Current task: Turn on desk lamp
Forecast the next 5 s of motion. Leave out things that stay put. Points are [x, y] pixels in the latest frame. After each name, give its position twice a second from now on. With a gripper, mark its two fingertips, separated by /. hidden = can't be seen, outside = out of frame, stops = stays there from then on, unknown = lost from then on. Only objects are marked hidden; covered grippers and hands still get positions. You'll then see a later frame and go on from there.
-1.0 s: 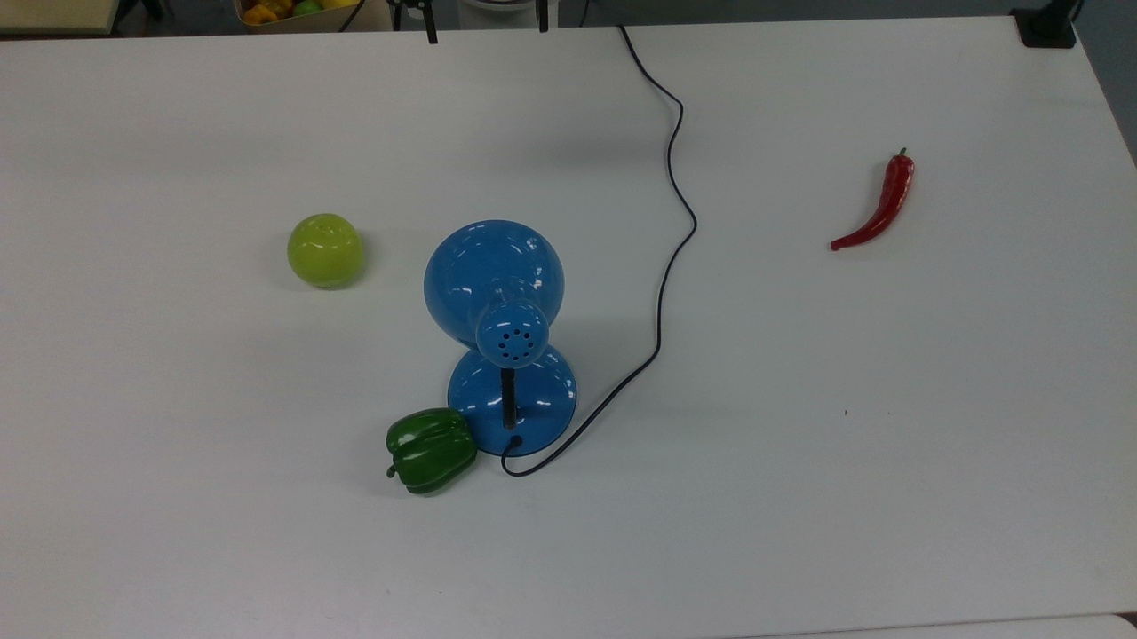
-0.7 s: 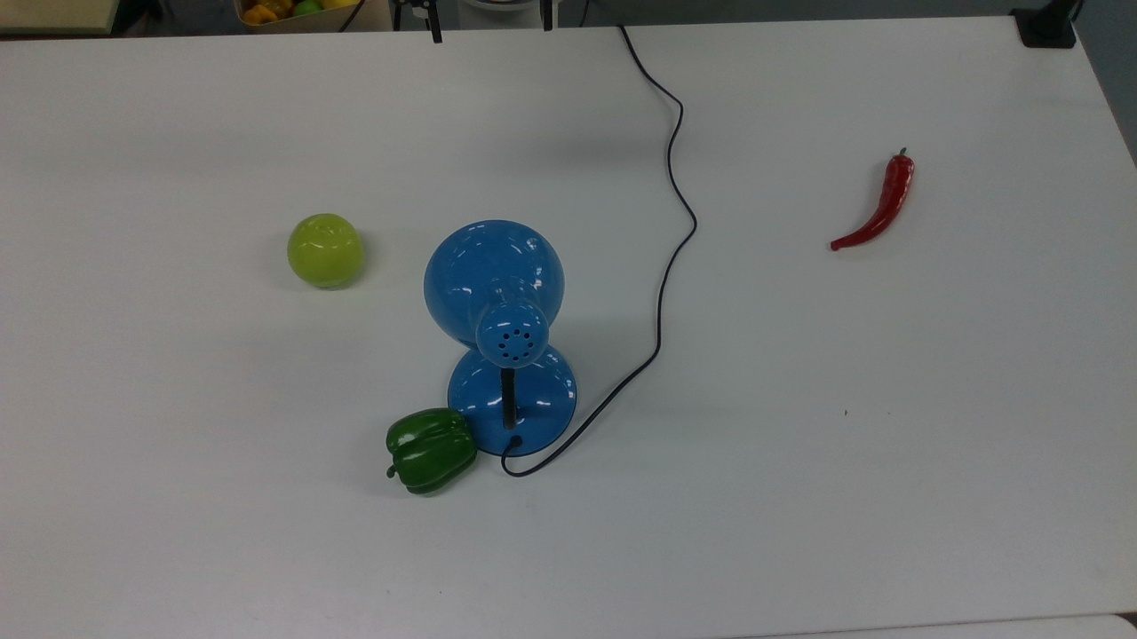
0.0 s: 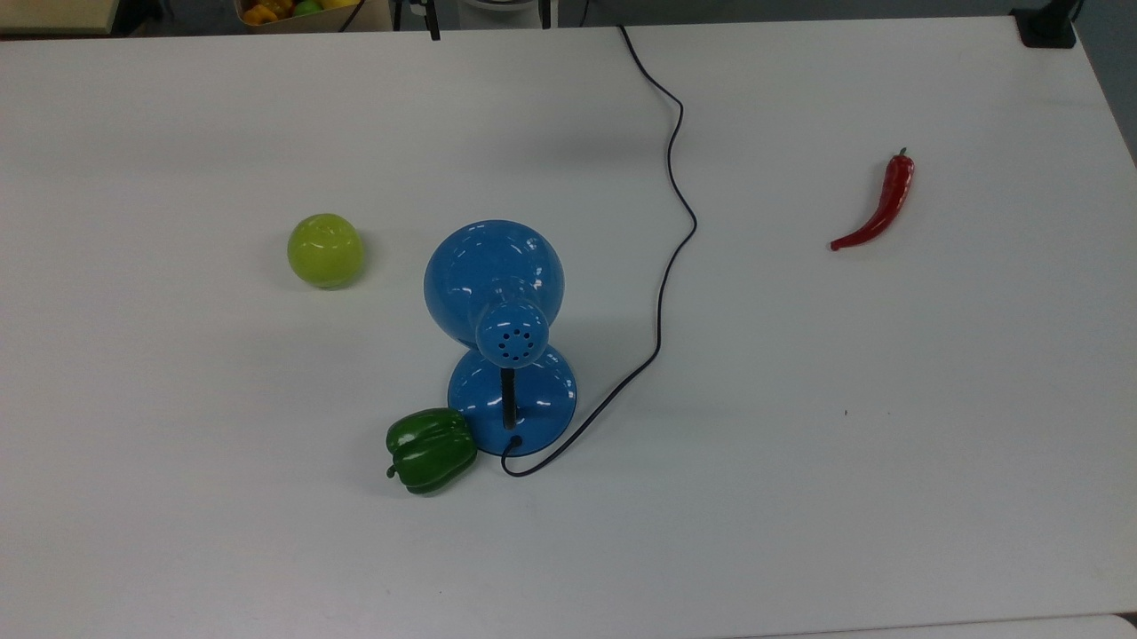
black two-finger robot gripper: [435, 37]/[545, 27] [444, 41]/[554, 27] [466, 48]/[537, 37] [491, 59]/[523, 55] [509, 70]/[518, 70] [512, 107]/[519, 106] [510, 166]/[517, 164] [508, 231]/[517, 231] [506, 287]/[515, 287] [504, 317]/[513, 317] [504, 331]/[513, 331]

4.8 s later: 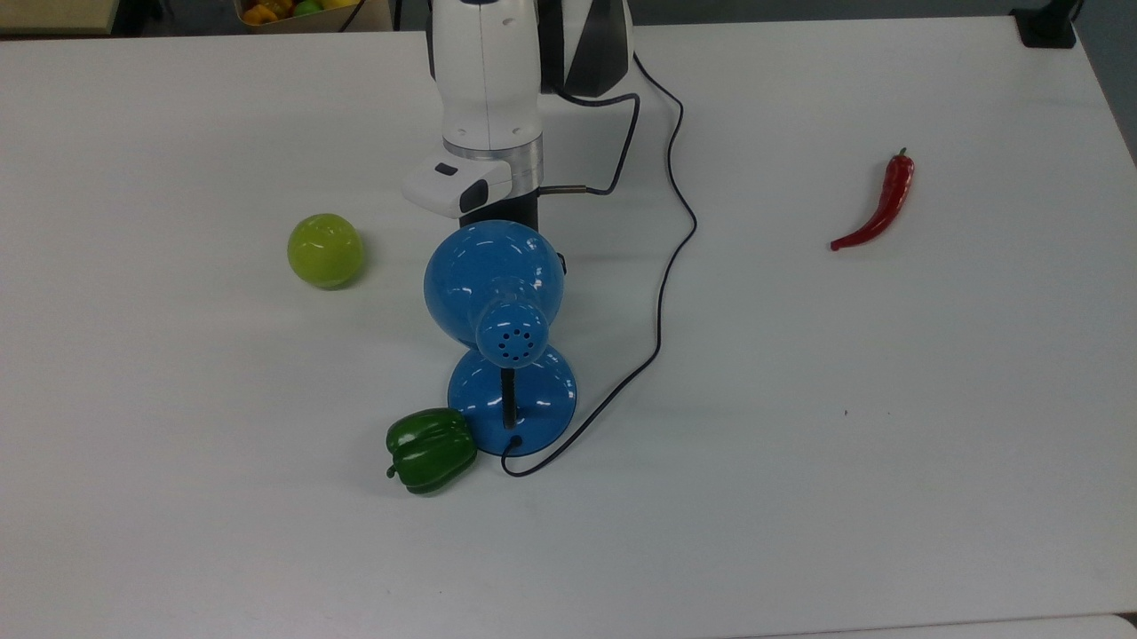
black two-finger robot gripper: [504, 330]/[513, 330] [504, 332]/[513, 332] [504, 336]/[513, 336] [504, 345]/[513, 345] [504, 347]/[513, 347] [503, 351]/[512, 351] [503, 355]/[512, 355] [500, 339]/[509, 339] [493, 276]/[513, 275] [476, 179]/[529, 177] [449, 92]/[547, 91]

